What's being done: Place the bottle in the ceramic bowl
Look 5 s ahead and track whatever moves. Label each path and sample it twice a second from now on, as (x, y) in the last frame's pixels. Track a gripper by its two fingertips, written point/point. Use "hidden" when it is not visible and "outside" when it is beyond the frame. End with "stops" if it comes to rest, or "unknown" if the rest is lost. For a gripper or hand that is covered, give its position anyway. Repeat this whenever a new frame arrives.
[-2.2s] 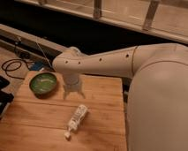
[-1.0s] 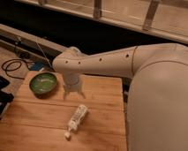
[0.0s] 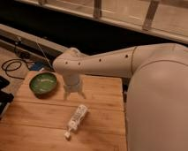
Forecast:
white labelled plastic bottle: (77, 120) (77, 120) (77, 120) (77, 120) (77, 120) (77, 122) (77, 124) (75, 120) (69, 112) (63, 104) (63, 104)
robot's right gripper: (67, 99)/(85, 98) (71, 107)/(88, 105) (75, 111)/(91, 110) (74, 111)/(90, 110) (75, 112)/(90, 111) (80, 112)/(84, 112) (80, 112)/(81, 112) (77, 107)/(78, 107) (72, 97)/(74, 97) (62, 91)/(63, 91) (62, 91)/(63, 90)

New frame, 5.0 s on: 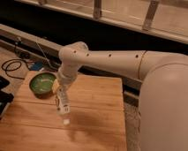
white labelled plastic bottle: (63, 104) (64, 100) (59, 91) (53, 84) (53, 84) (51, 83) (44, 79) (43, 77) stops
robot's right gripper: (62, 91)/(63, 90) (65, 89)/(66, 88) (56, 81)/(58, 80) (47, 75)/(48, 75) (48, 76)/(49, 75) (47, 74)/(48, 73) (39, 69)/(39, 68) (36, 68)/(40, 65) (33, 71)/(43, 63) stops

